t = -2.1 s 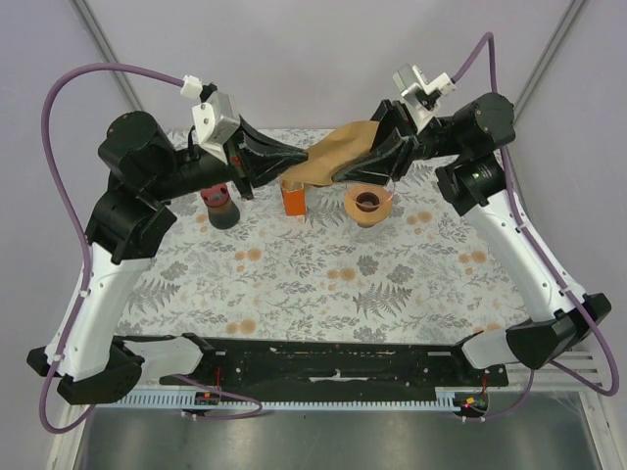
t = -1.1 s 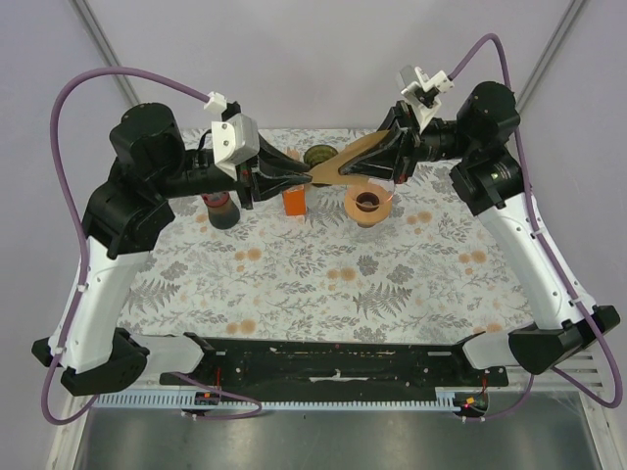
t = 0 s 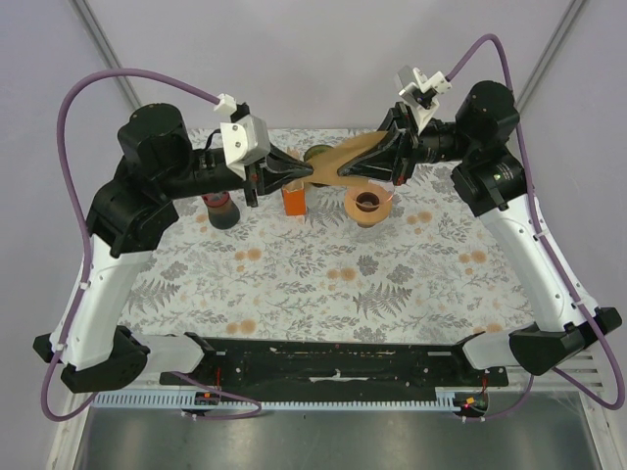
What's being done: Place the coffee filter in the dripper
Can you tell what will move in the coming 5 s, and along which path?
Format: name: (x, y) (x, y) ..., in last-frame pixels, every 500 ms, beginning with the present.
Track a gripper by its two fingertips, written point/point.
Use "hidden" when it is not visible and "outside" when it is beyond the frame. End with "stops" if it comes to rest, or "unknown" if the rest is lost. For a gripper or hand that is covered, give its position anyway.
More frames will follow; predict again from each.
robot's left gripper: (313, 169)/(313, 169) (309, 160)/(312, 168) (307, 158)/(310, 168) (312, 174)/(312, 175) (311, 173)/(312, 177) (313, 172)/(314, 176) (313, 168)/(314, 172) (311, 164)/(313, 169) (316, 171)/(317, 174) (314, 166)/(316, 172) (317, 176)/(317, 176)

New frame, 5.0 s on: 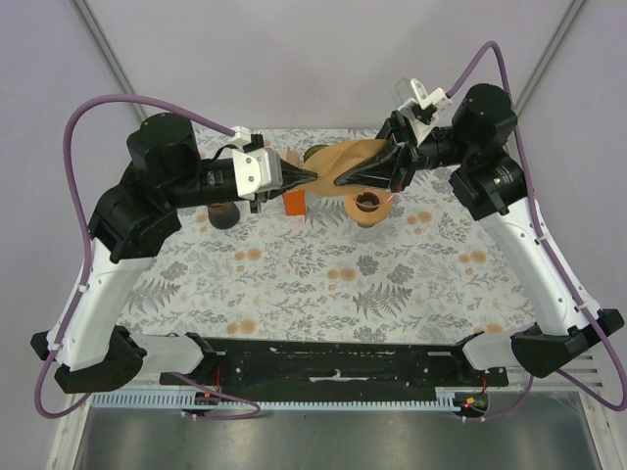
brown paper coffee filter: (340, 166) (328, 205) (323, 216) (318, 227) (315, 230) (308, 233) (305, 234) (307, 228) (307, 201) (305, 168) (300, 166)
robot's left gripper: (317, 176)/(317, 176) (301, 199)/(301, 199) (295, 218)/(295, 218) (296, 219)/(296, 219) (296, 219)/(296, 219) (295, 218)/(295, 218) (294, 218)/(294, 218) (293, 218)/(293, 218) (294, 168)/(303, 196) (281, 133)/(304, 140) (281, 133)/(296, 135)
robot's right gripper: (336, 178)/(336, 178) (359, 163)/(362, 126) (310, 197)/(311, 174) (300, 215)/(299, 203) (297, 217)/(296, 211) (298, 214)/(298, 210) (294, 222)/(295, 214) (292, 218)/(292, 218) (302, 188)/(302, 188) (302, 155)/(302, 155) (302, 151)/(302, 151)

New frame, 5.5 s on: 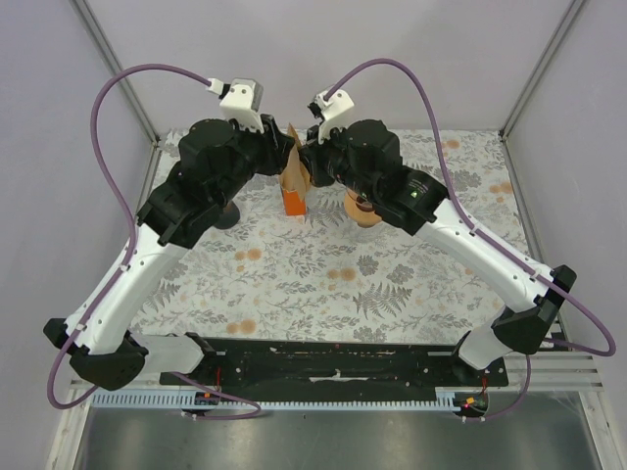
brown paper coffee filter: (295, 164) (295, 164) (293, 164) (295, 160) (294, 157) (292, 154) (294, 155) (298, 152) (302, 149) (306, 140) (303, 137)
robot's left gripper: (282, 137)/(293, 139) (285, 140)/(296, 142) (295, 144)/(295, 144) (279, 143)/(279, 143) (273, 139)/(283, 142) (285, 143)/(285, 143) (286, 145)/(286, 145) (291, 148)/(291, 148) (279, 135)/(284, 137) (278, 135)/(302, 149) (281, 130)/(301, 142)
robot's right gripper: (298, 150)/(298, 150) (296, 151)/(296, 151) (295, 152)/(295, 152) (305, 145)/(305, 145) (297, 142)/(297, 142) (292, 140)/(292, 140) (291, 145)/(296, 141) (298, 141)/(298, 141) (316, 134)/(316, 134) (310, 128)/(310, 128) (301, 127)/(301, 127)

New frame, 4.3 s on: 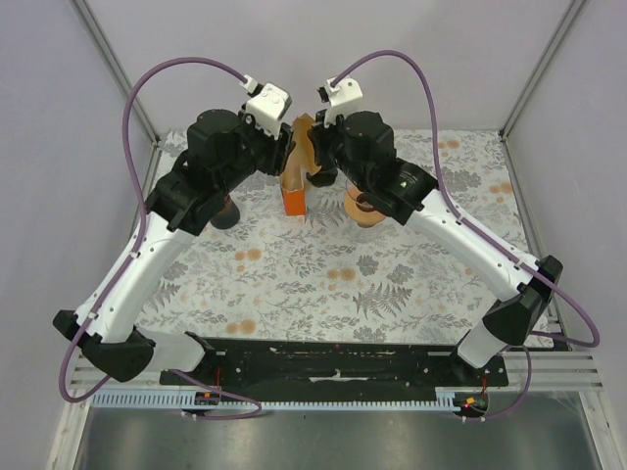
brown paper coffee filter: (307, 144) (305, 135) (300, 140) (296, 140) (297, 139) (324, 144) (363, 153) (371, 170) (375, 175) stops
robot's left gripper: (277, 133)/(294, 143) (279, 129)/(306, 144) (290, 140)/(290, 140) (283, 135)/(283, 135) (280, 129)/(280, 129) (282, 120)/(284, 122) (315, 140)/(331, 158) (335, 163)/(351, 173) (356, 163)/(379, 176) (362, 160)/(381, 169) (344, 157)/(362, 164)
robot's right gripper: (311, 131)/(311, 131) (304, 125)/(304, 125) (301, 127)/(301, 127) (300, 135)/(312, 130) (308, 129)/(308, 129) (322, 137)/(322, 137) (371, 149)/(371, 149) (377, 176)/(377, 176) (375, 181)/(375, 181) (375, 174)/(375, 174) (377, 174)/(377, 174)

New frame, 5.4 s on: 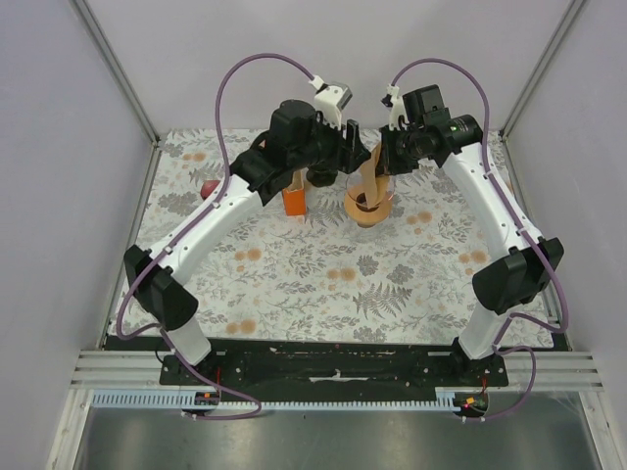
brown paper coffee filter: (374, 176) (374, 176) (371, 176) (368, 176) (370, 177) (370, 179) (370, 184) (369, 188) stops
robot's left gripper: (352, 147)/(370, 155) (362, 154)/(379, 162) (361, 162)/(361, 162) (357, 166)/(357, 166) (361, 172)/(361, 172) (359, 174)/(359, 174) (357, 167)/(357, 167) (339, 157)/(351, 160) (337, 168)/(350, 169) (343, 169)/(352, 170) (343, 166)/(352, 166)
robot's right gripper: (376, 174)/(376, 174) (375, 175)/(375, 175) (377, 179)/(377, 179) (379, 179)/(387, 178) (378, 162)/(381, 161) (367, 184)/(367, 184) (369, 195)/(369, 195) (367, 203)/(367, 203) (366, 210)/(366, 210) stops

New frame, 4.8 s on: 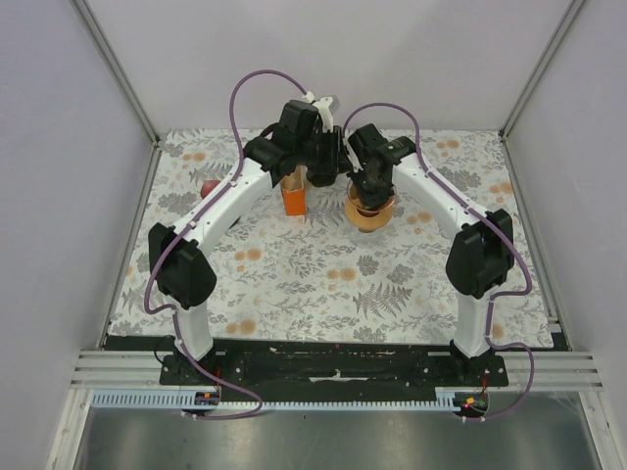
robot's left gripper: (345, 169)/(352, 170) (342, 162)/(353, 162) (343, 165)/(353, 165) (333, 186)/(344, 186) (344, 194)/(350, 194) (345, 194)/(349, 194) (344, 194)/(351, 194) (342, 190)/(354, 191) (327, 151)/(345, 155) (214, 166)/(241, 170) (195, 212)/(223, 211)
robot's right gripper: (368, 211)/(368, 211) (364, 204)/(364, 204) (364, 204)/(364, 204) (364, 205)/(364, 205) (362, 205)/(362, 205) (363, 196)/(363, 196) (378, 179)/(378, 179) (380, 177)/(380, 177) (387, 164)/(414, 157) (437, 160)/(472, 162) (430, 165)/(463, 166)

